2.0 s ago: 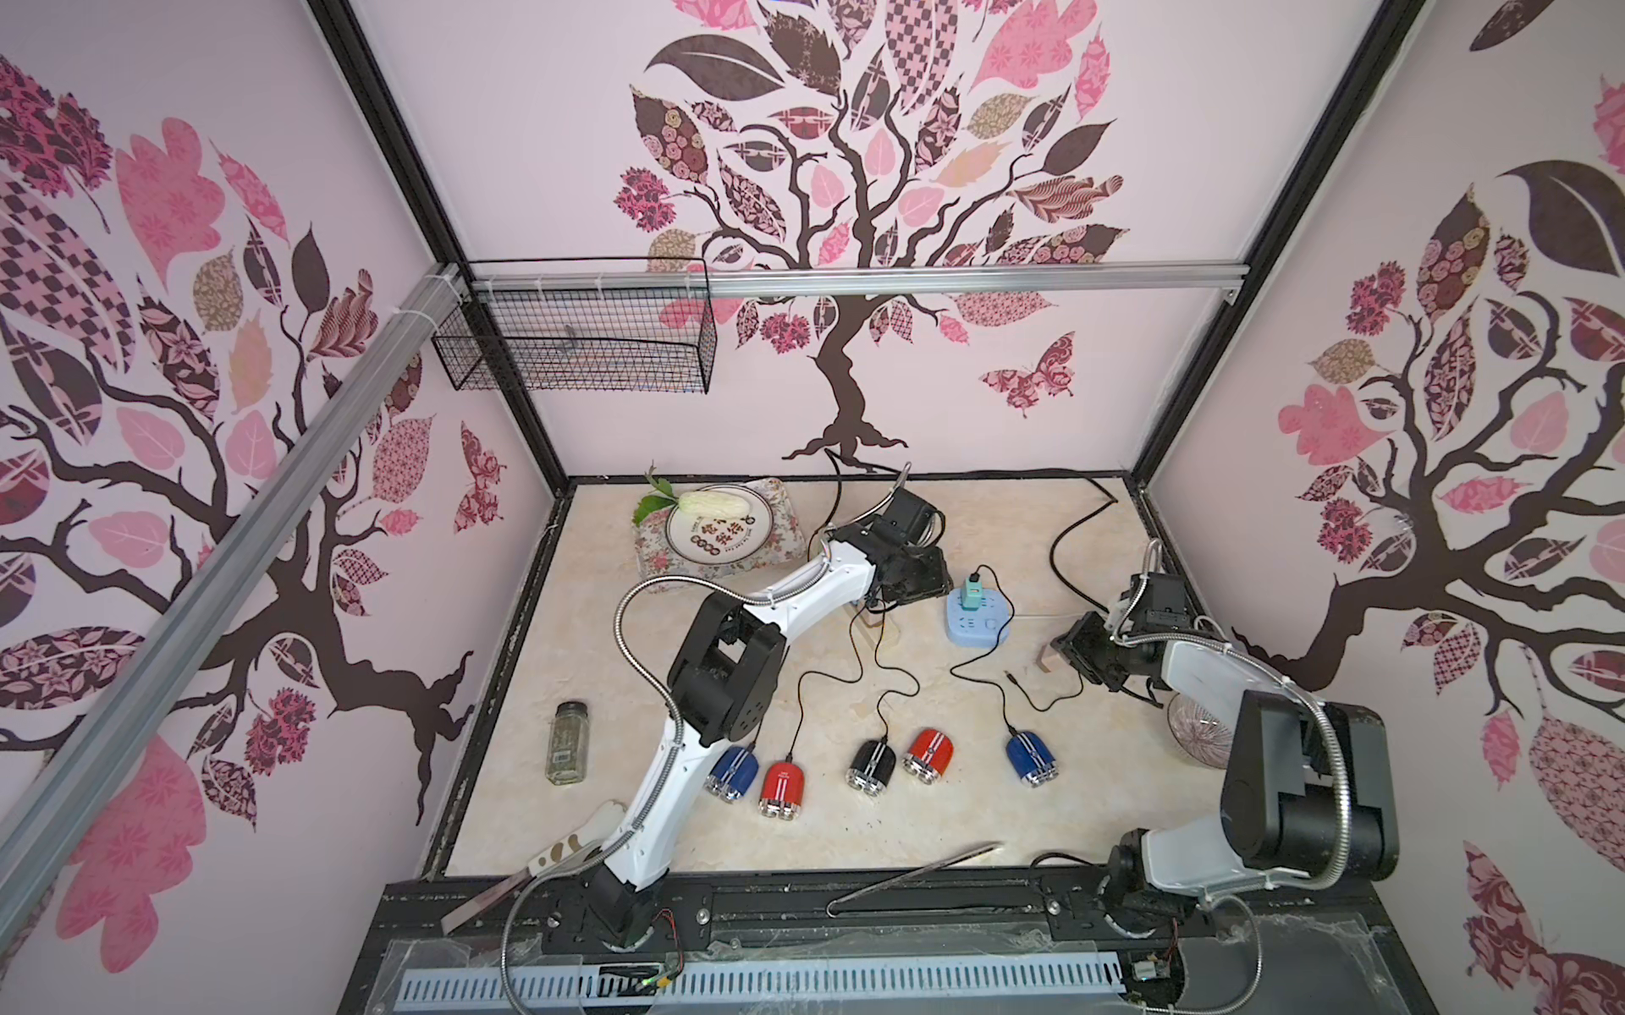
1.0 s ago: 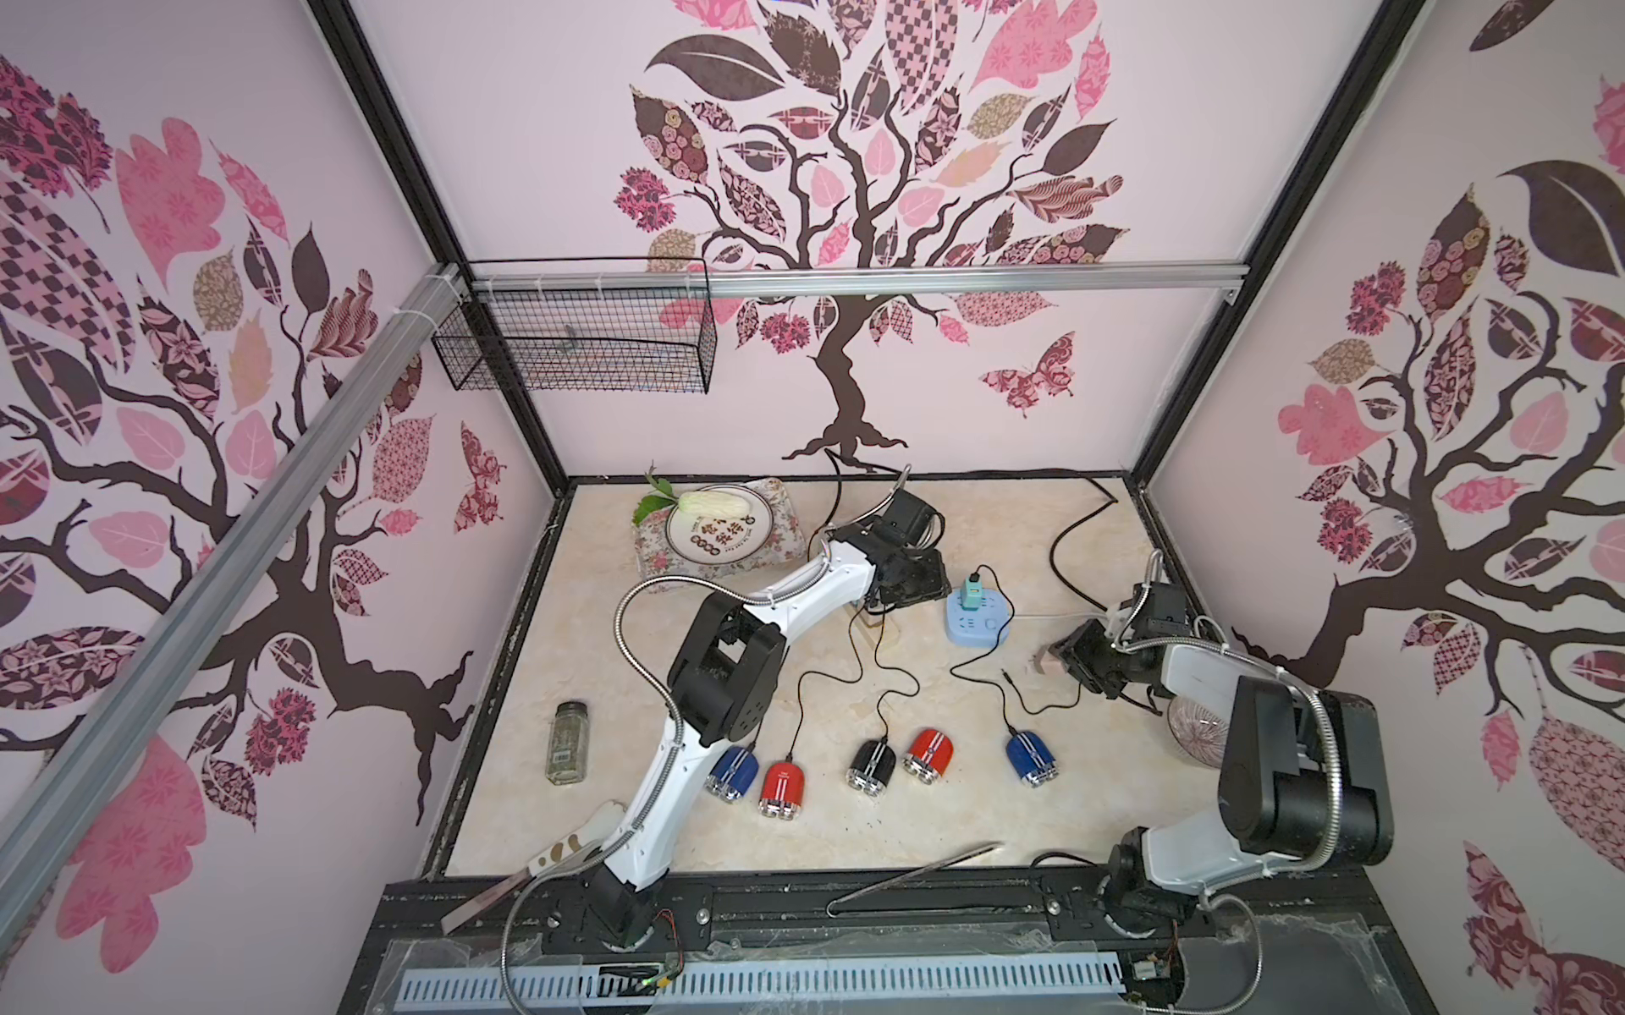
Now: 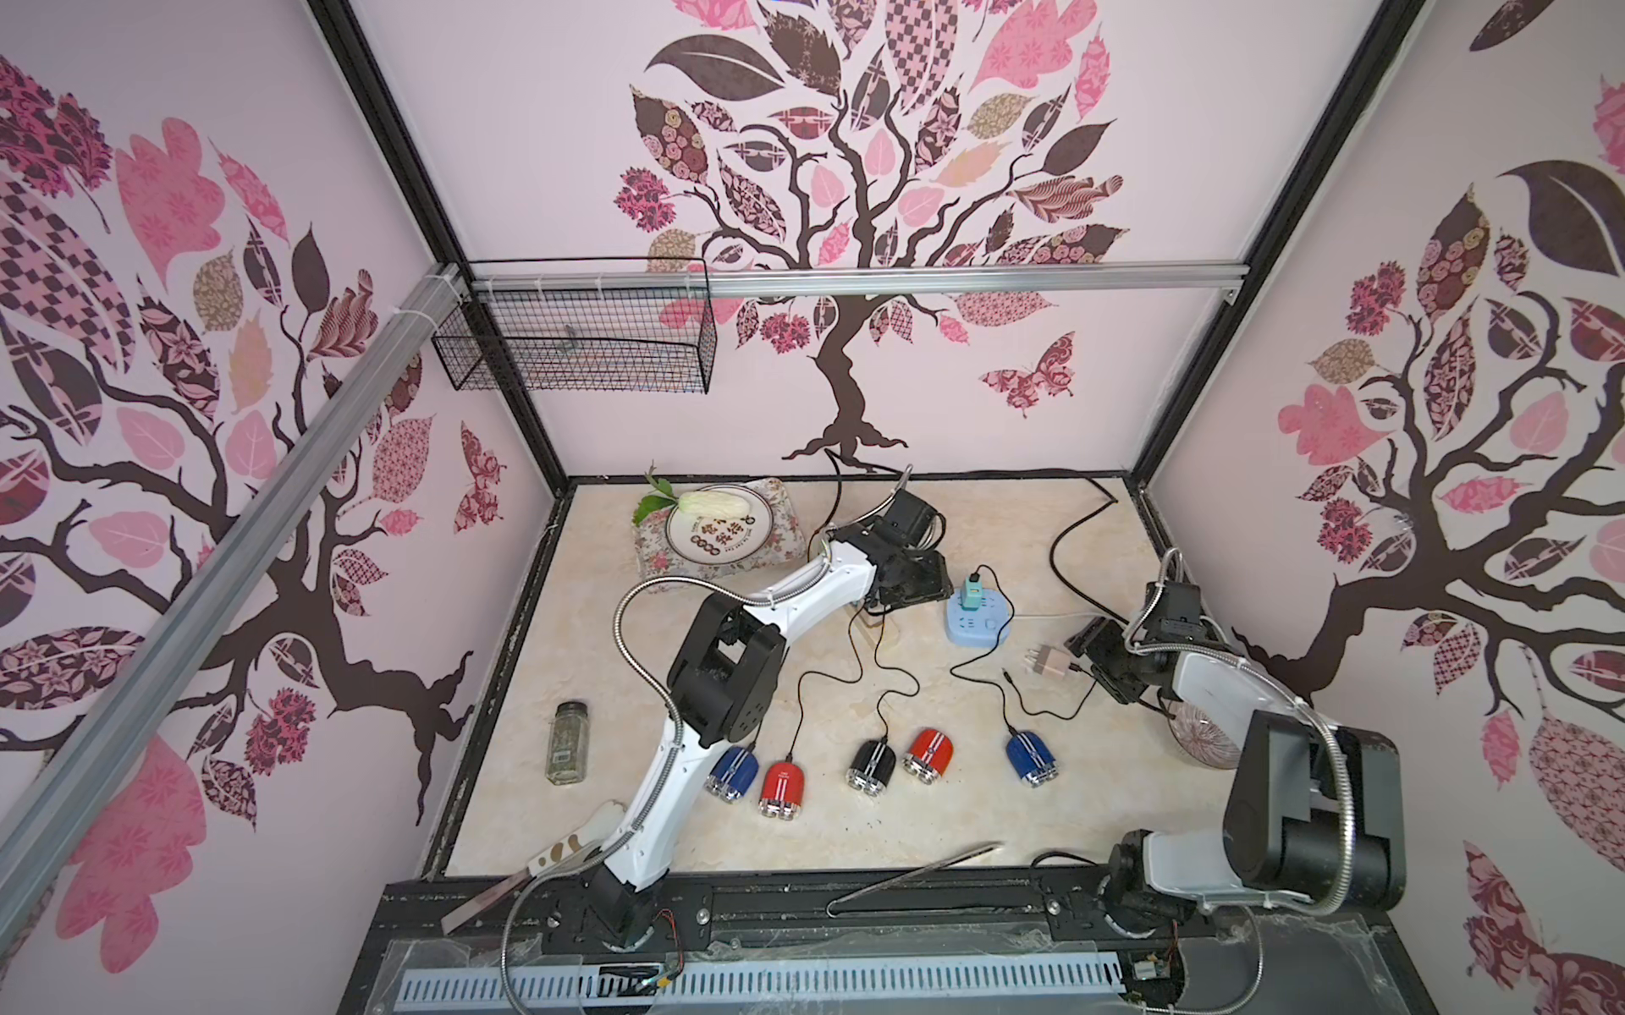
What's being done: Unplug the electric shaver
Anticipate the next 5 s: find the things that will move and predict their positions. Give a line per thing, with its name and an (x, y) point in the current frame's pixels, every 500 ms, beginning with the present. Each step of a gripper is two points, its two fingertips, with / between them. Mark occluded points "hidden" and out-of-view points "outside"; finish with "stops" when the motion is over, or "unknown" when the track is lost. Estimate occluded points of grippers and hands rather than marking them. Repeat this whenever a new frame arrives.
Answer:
blue electric shaver: (1031, 756) (1031, 756) (1031, 756) (1031, 756) (1031, 756) (1023, 758) (989, 754) (983, 754) (980, 749) (993, 723) (1008, 723)
left gripper: (945, 596)/(950, 584) (955, 594)/(962, 573) (998, 687)/(1010, 661) (1015, 749)/(1043, 741) (1014, 764)/(1051, 760) (1009, 763)/(1044, 759) (978, 755)/(1010, 765) (972, 754)/(1003, 766) (967, 749)/(998, 761) (988, 741)/(1011, 723) (1006, 746)/(1028, 726)
right gripper: (1066, 642)/(1079, 670) (1077, 629)/(1092, 650) (1073, 627)/(1082, 652) (1073, 628)/(1079, 654) (1074, 629)/(1079, 655) (1074, 633)/(1079, 658) (1070, 645)/(1071, 670) (1063, 650)/(1063, 674) (1046, 660)/(1049, 683) (1018, 667)/(1028, 688) (1013, 670)/(1023, 690)

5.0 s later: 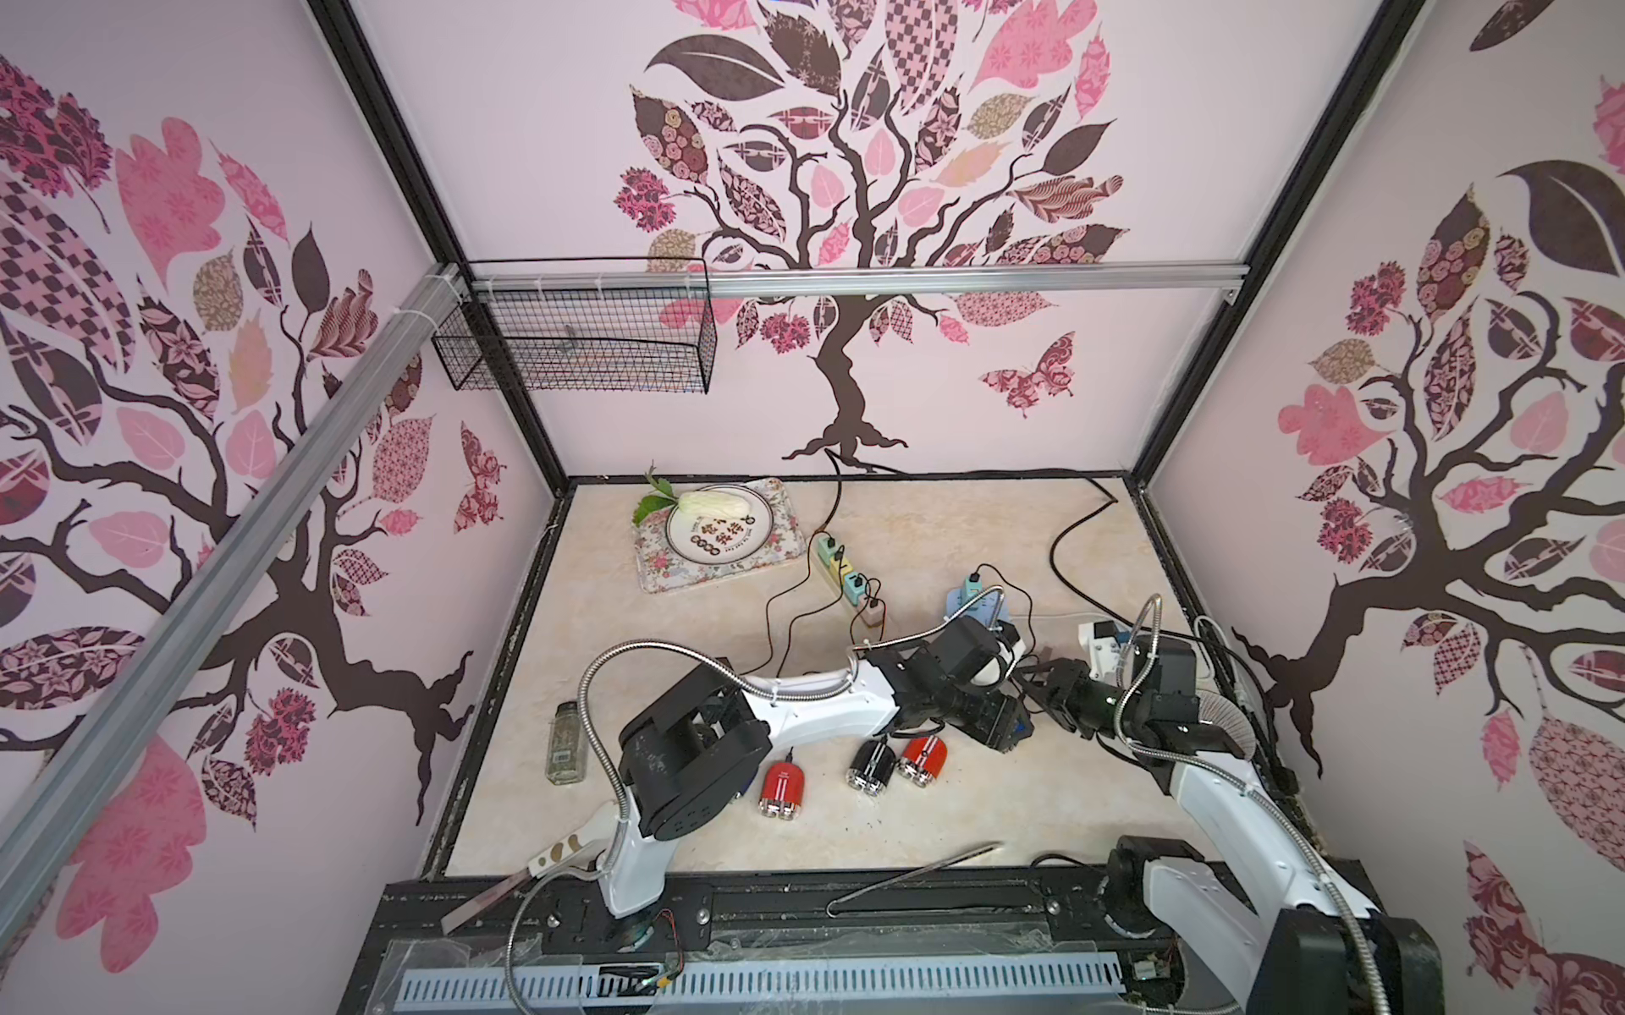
blue electric shaver: (1008, 723) (1013, 721) (1013, 721) (1011, 721) (1008, 721) hidden hidden hidden hidden (970, 718) (970, 718)
left gripper: (1006, 746)/(1028, 726) (1006, 741)/(1026, 718) (1006, 741)/(1026, 718) (1003, 743)/(1025, 720) (996, 751)/(1020, 728) (987, 762)/(1011, 741) (984, 765)/(1010, 745) (980, 755)/(1007, 741) (972, 739)/(1001, 737) (963, 724)/(995, 732) (960, 719)/(993, 731)

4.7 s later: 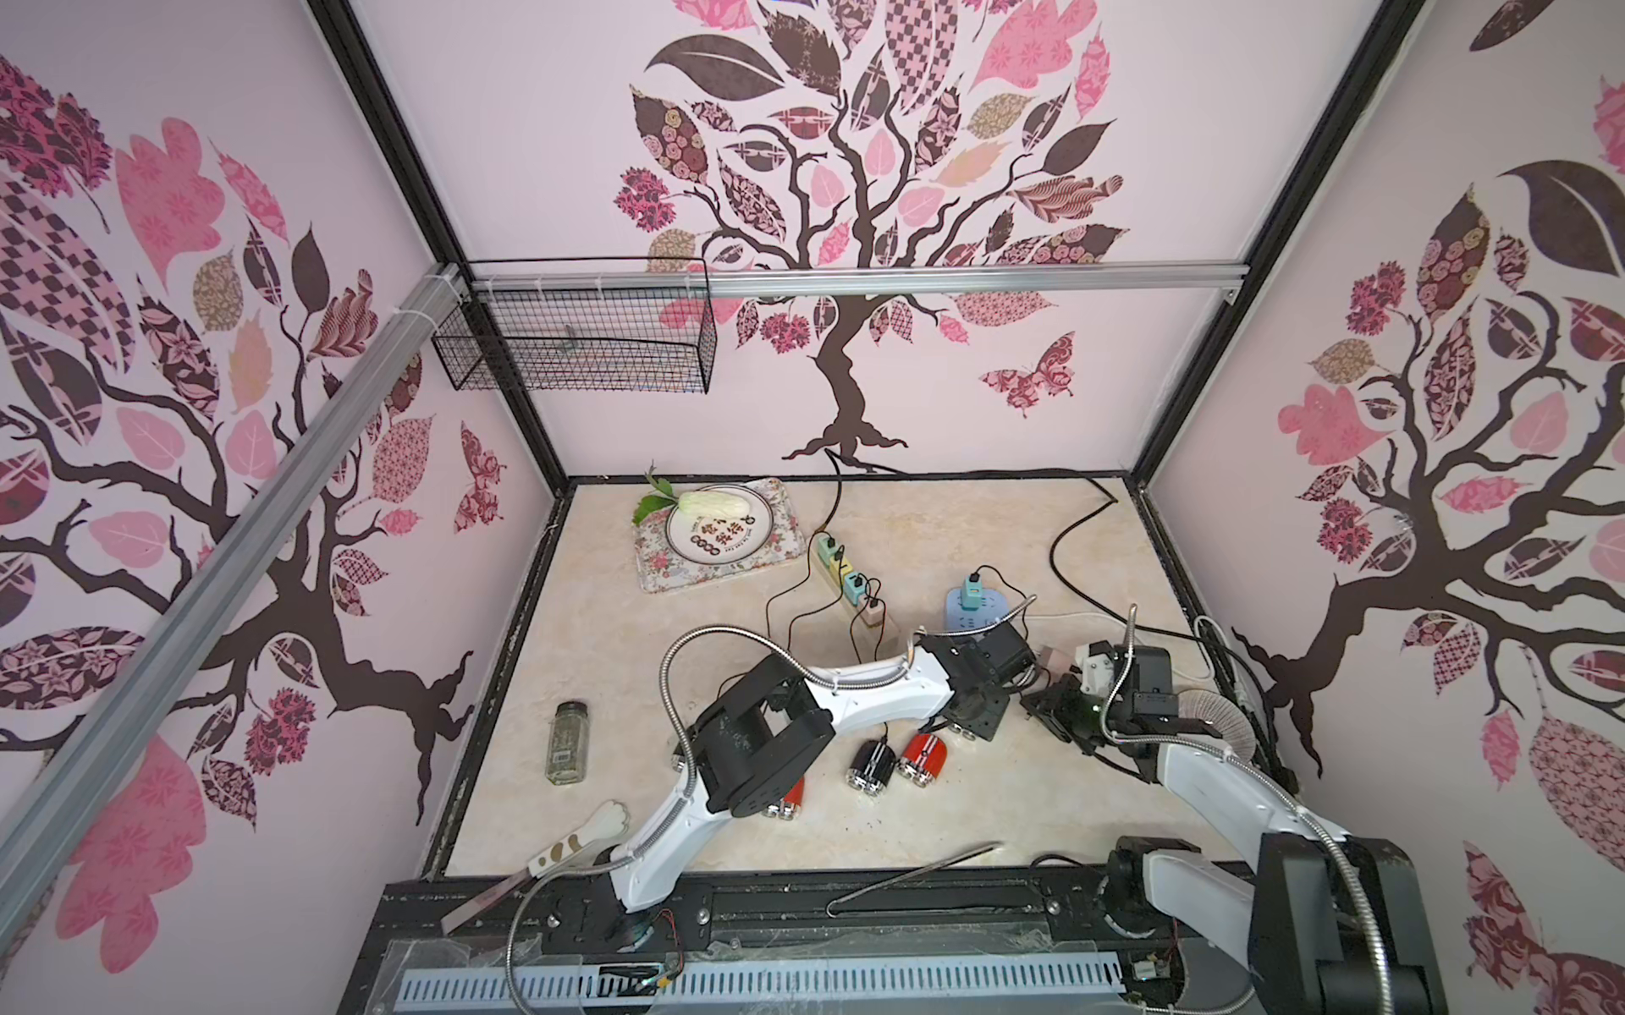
left gripper: (960, 718)/(993, 731) (961, 719)/(994, 732) (962, 720)/(995, 733) (961, 720)/(995, 732) (960, 716)/(997, 728) (964, 700)/(1005, 710) (952, 670)/(983, 679) (933, 650)/(956, 652) (931, 636)/(950, 630) (940, 626)/(956, 617) (946, 624)/(961, 614)
right gripper: (1021, 695)/(1023, 705) (1021, 695)/(1023, 705) (1021, 695)/(1023, 705) (1022, 694)/(1024, 704) (1023, 691)/(1025, 702) (1019, 679)/(1023, 696) (1019, 665)/(1027, 685) (1021, 648)/(1029, 669) (1014, 623)/(1020, 647) (1003, 610)/(1004, 637) (988, 593)/(986, 624)

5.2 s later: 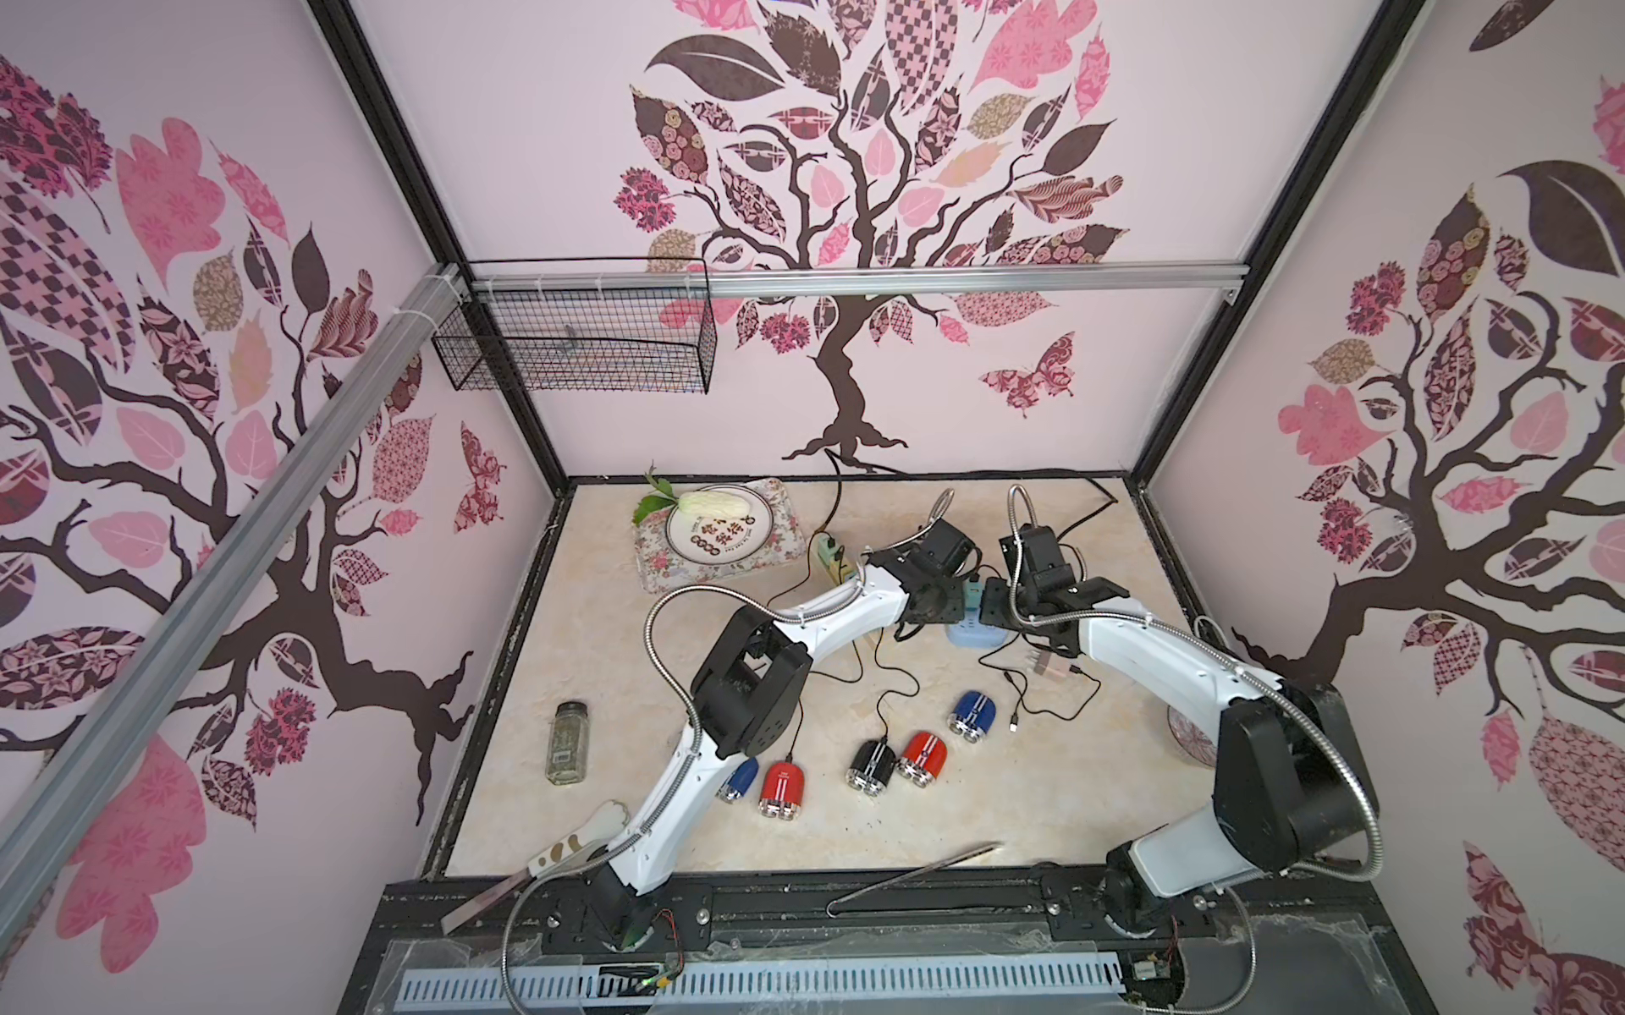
right gripper: (980, 589)/(980, 619) (971, 585)/(971, 613) (965, 582)/(967, 608) (961, 582)/(965, 605) stops

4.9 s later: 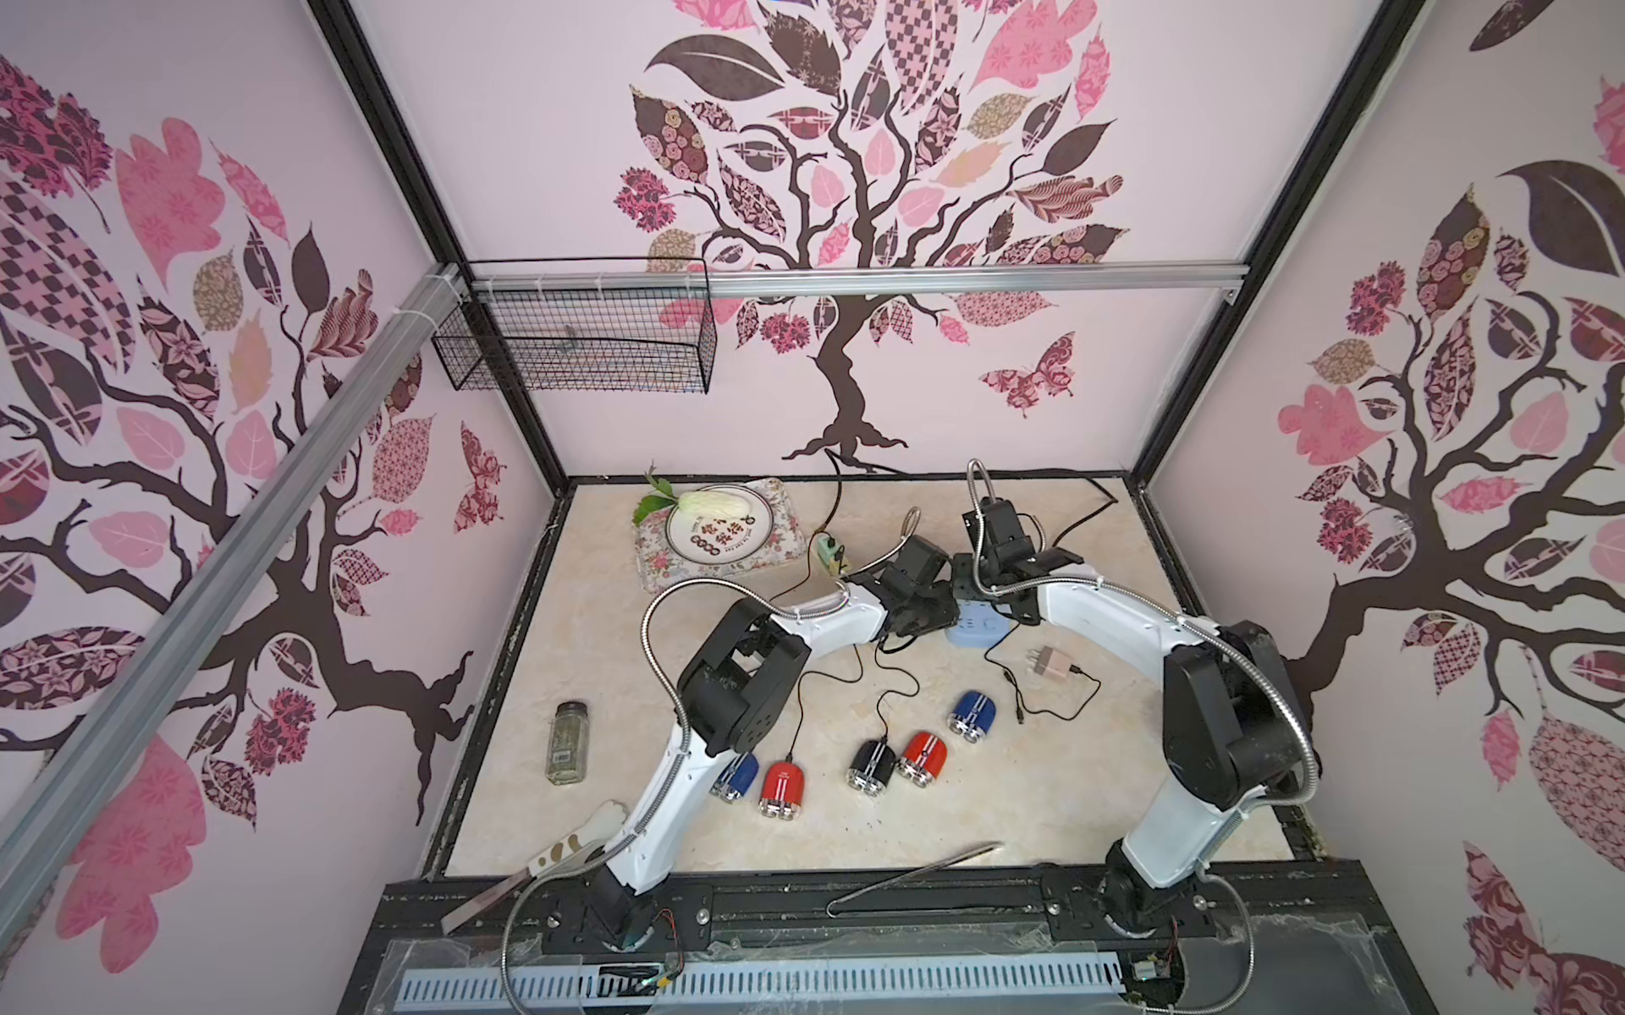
black charging cable: (1008, 639) (1021, 650) (1039, 678) (1037, 697) (1037, 710) (1039, 714) (1042, 718) (1044, 721) (1050, 725) (1059, 732) (1061, 733)
right gripper: (952, 568)/(957, 591) (998, 599)/(998, 622) (1036, 655)/(1033, 675) (1030, 685)/(1027, 705) (1023, 708)/(1022, 729) (1015, 721)/(1017, 743) (1007, 733)/(1013, 758) (1003, 741)/(1011, 766) (1003, 737)/(1019, 768) (1009, 728)/(1031, 763) (1011, 730)/(1031, 761)

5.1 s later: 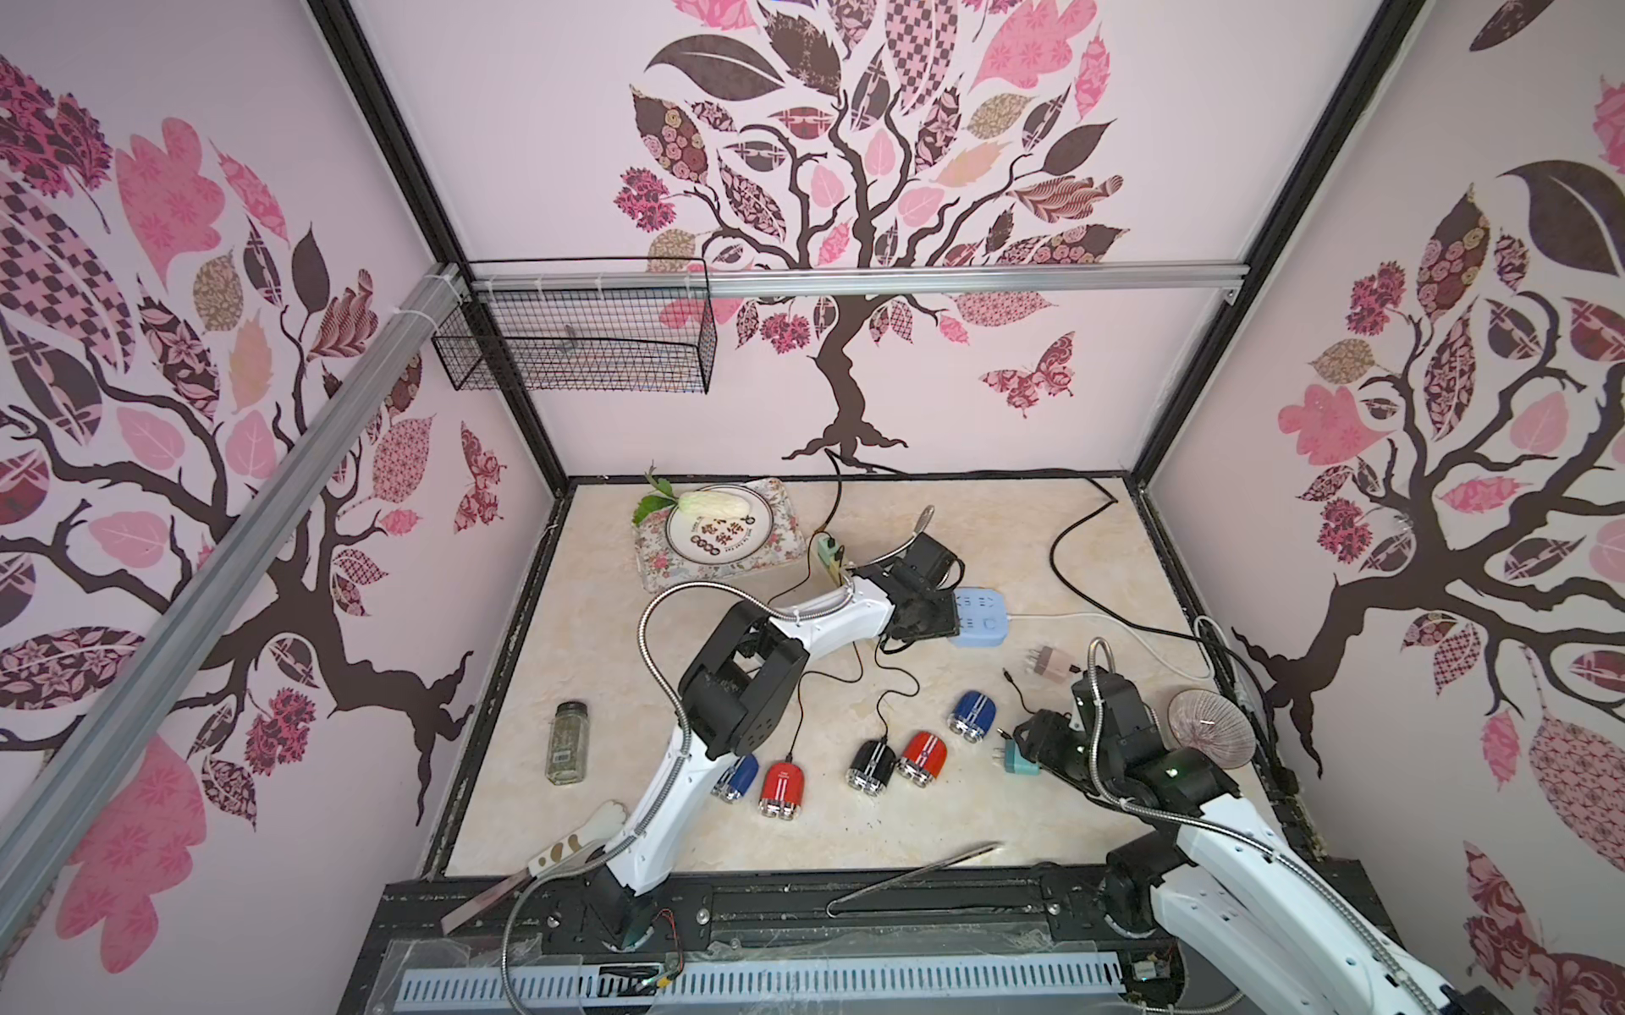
left gripper: (947, 634)/(960, 619) (955, 634)/(970, 622) (922, 643)/(942, 634) (888, 652)/(913, 647) (867, 674)/(895, 672) (862, 715)/(893, 714) (859, 753)/(893, 755) (861, 774)/(898, 785) (859, 778)/(893, 790) (858, 779)/(890, 790) (852, 767)/(883, 777)
right gripper: (1011, 731)/(1031, 761) (1013, 731)/(1031, 764) (999, 706)/(1014, 736) (986, 682)/(998, 709) (966, 666)/(975, 691) (936, 661)/(942, 688) (910, 660)/(916, 688) (904, 673)/(911, 698) stops

